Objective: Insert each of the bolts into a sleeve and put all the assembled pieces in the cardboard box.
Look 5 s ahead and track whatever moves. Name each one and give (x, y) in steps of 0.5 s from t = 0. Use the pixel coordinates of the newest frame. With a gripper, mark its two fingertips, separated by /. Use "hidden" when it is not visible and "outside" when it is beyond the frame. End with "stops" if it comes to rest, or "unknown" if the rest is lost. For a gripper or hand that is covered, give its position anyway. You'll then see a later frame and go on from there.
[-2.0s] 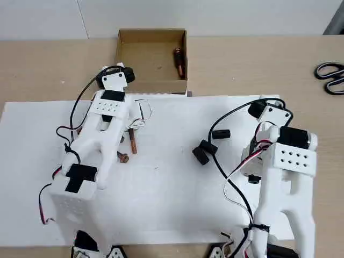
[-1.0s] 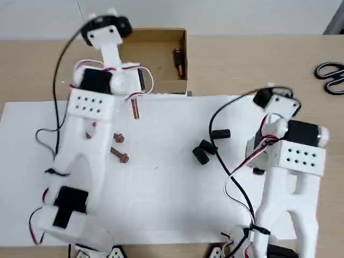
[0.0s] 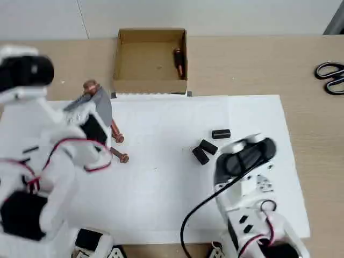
copper bolt: (103, 108) (108, 138) (114, 151) (129, 154) (137, 156) (144, 156) (146, 161) (153, 173) (154, 176) (162, 176) (162, 177)
black sleeve: hidden (189, 166) (175, 173) (158, 177) (155, 178) (155, 178) (156, 179) (157, 179) (158, 179) (162, 177) (162, 177)
left gripper: (88, 93)/(99, 88) (93, 127)/(105, 122) (101, 142)/(112, 137) (115, 143)/(128, 139) (124, 145)/(137, 141) (132, 144)/(144, 141) (135, 150)/(147, 146) (142, 163)/(154, 161) (143, 165)/(156, 166) (146, 163)/(166, 174) (131, 153)/(150, 158)
right gripper: (220, 160)/(232, 155) (190, 169)/(201, 163) (170, 179)/(181, 170) (153, 184)/(164, 175) (150, 184)/(161, 175) (150, 184)/(161, 175) (150, 184)/(161, 176) (152, 184)/(163, 175) (154, 184)/(164, 175) (157, 180)/(168, 173) (155, 179)/(167, 173)

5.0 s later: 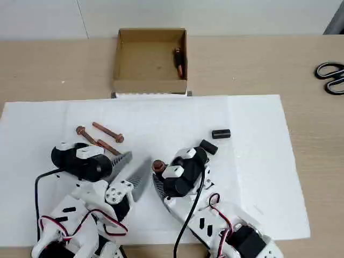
copper bolt: (162, 177) (187, 161) (203, 144) hidden hidden hidden hidden hidden hidden (166, 54) (169, 55)
black sleeve: (162, 177) (187, 162) (203, 145) hidden hidden hidden hidden hidden hidden (163, 57) (166, 59)
left gripper: (131, 153)/(150, 158) (101, 148)/(114, 150) (91, 149)/(100, 149) stops
right gripper: (155, 179)/(167, 173) (181, 162)/(193, 157) (196, 144)/(208, 140) (193, 108)/(205, 104) (180, 75)/(191, 71) (167, 56)/(178, 53) (161, 47)/(172, 44) (160, 48)/(173, 45) (162, 55)/(177, 51) (164, 63)/(181, 59) (172, 84)/(187, 81)

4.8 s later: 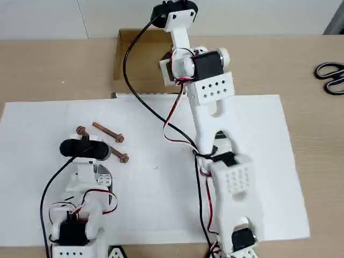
left gripper: (91, 150)/(99, 150) (91, 150)/(99, 150) (91, 150)/(99, 150) (91, 150)/(99, 150) (91, 150)/(99, 150) (91, 150)/(99, 150) (91, 150)/(99, 150) (90, 149)/(99, 149) (85, 143)/(96, 143) (77, 130)/(89, 129) (68, 117)/(82, 115)
right gripper: (166, 67)/(182, 63) (180, 110)/(195, 106) (191, 145)/(205, 139) (192, 149)/(206, 142) (193, 152)/(206, 146) (195, 156)/(207, 149) (196, 153)/(206, 147) (198, 145)/(208, 140) (207, 143)/(217, 140) (217, 147)/(227, 145) (226, 151)/(237, 150)

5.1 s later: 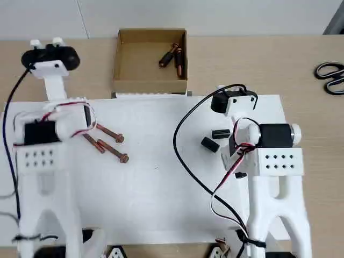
copper bolt: (90, 139) (90, 139) (90, 139) (90, 139) (90, 139) (90, 140) (91, 136) (100, 112) (107, 117) (113, 129) (122, 143)
left gripper: (67, 114)/(81, 112) (66, 128)/(82, 117) (71, 136)/(86, 124) (74, 137)/(88, 126) (78, 139)/(90, 130) (81, 138)/(88, 132) (82, 133)/(90, 128) (92, 106)/(99, 102) (97, 109)/(105, 105) (101, 119)/(111, 114) (108, 131)/(119, 126)
right gripper: (228, 152)/(239, 150) (245, 152)/(255, 154) (243, 157)/(253, 160) (244, 154)/(254, 156) (244, 154)/(254, 156) (244, 154)/(254, 156) (243, 152)/(253, 154) (238, 146)/(250, 147) (217, 152)/(228, 150) (191, 160)/(202, 155) (169, 168)/(181, 161)

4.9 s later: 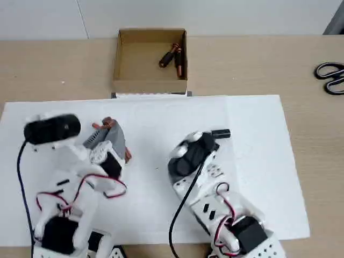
copper bolt: (118, 139) (134, 153) (148, 156) (151, 159) (156, 167) (160, 177) (164, 181) (168, 178) (177, 169) hidden (185, 77)
black sleeve: hidden (168, 169) (162, 177) (161, 178) (162, 178) hidden hidden hidden hidden hidden hidden
left gripper: (104, 127)/(114, 121) (120, 142)/(133, 137) (136, 144)/(148, 141) (140, 147)/(152, 144) (145, 156)/(157, 154) (149, 166)/(162, 169) (147, 162)/(163, 174) (130, 150)/(143, 152) (105, 150)/(114, 150) (101, 153)/(110, 153) (95, 156)/(104, 154)
right gripper: (171, 166)/(183, 159) (163, 172)/(175, 166) (155, 180)/(167, 174) (155, 181)/(167, 174) (156, 182)/(167, 174) (157, 182)/(168, 175) (158, 182)/(169, 174) (161, 178)/(173, 172) (172, 165)/(184, 159) (184, 137)/(196, 132) (181, 85)/(192, 81)

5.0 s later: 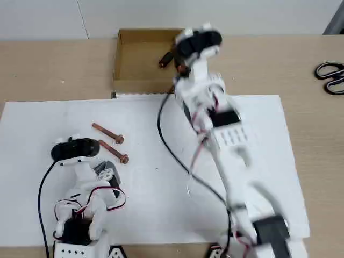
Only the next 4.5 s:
copper bolt: (185, 77) (172, 56) hidden (147, 73) (145, 75) stops
right gripper: (180, 81)/(191, 77) (167, 62)/(178, 58) (150, 68)/(160, 63) (145, 78)/(158, 69) (158, 86)/(172, 78) (174, 95)/(188, 89) (187, 112)/(200, 104) (199, 134)/(209, 121) (204, 142)/(212, 130) (207, 147)/(214, 135)

